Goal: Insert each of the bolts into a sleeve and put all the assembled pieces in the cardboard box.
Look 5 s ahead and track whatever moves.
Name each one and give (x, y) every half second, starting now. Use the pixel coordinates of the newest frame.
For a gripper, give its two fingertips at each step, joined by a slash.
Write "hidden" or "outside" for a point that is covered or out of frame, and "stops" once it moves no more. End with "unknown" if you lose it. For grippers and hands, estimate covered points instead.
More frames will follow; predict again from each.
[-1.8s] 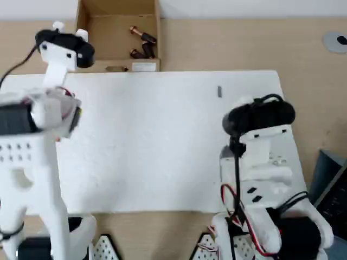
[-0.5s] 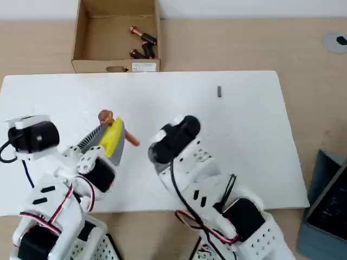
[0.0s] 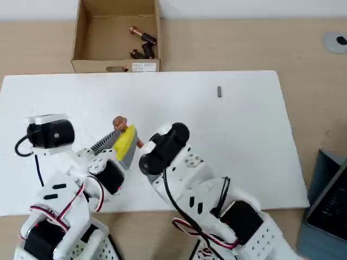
copper bolt: (130, 134) (138, 144) (145, 155) hidden hidden hidden (178, 107) (152, 56) hidden hidden hidden
left gripper: (121, 128)/(132, 125) (127, 139)/(138, 136) (133, 149)/(144, 147) (129, 141)/(146, 142) (116, 134)/(125, 136) (78, 134)/(83, 134) (72, 154)/(77, 153) (74, 163)/(79, 162) stops
right gripper: (153, 161)/(163, 153) (151, 163)/(161, 155) (150, 165)/(160, 157) (151, 164)/(161, 156) (152, 164)/(161, 155) (174, 145)/(185, 139) (180, 118)/(191, 111) (153, 62)/(163, 56) (143, 51)/(152, 45) (139, 51)/(147, 46) (136, 52)/(144, 46)

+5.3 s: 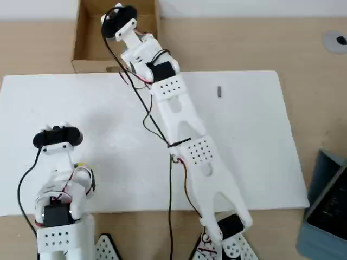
right gripper: (135, 53)/(145, 45) (138, 53)/(149, 45) (153, 42)/(166, 35) (205, 37)/(219, 32) (229, 65)/(243, 62) (225, 103)/(237, 100) (217, 129)/(226, 127) (214, 141)/(220, 139) (211, 151)/(216, 150) stops

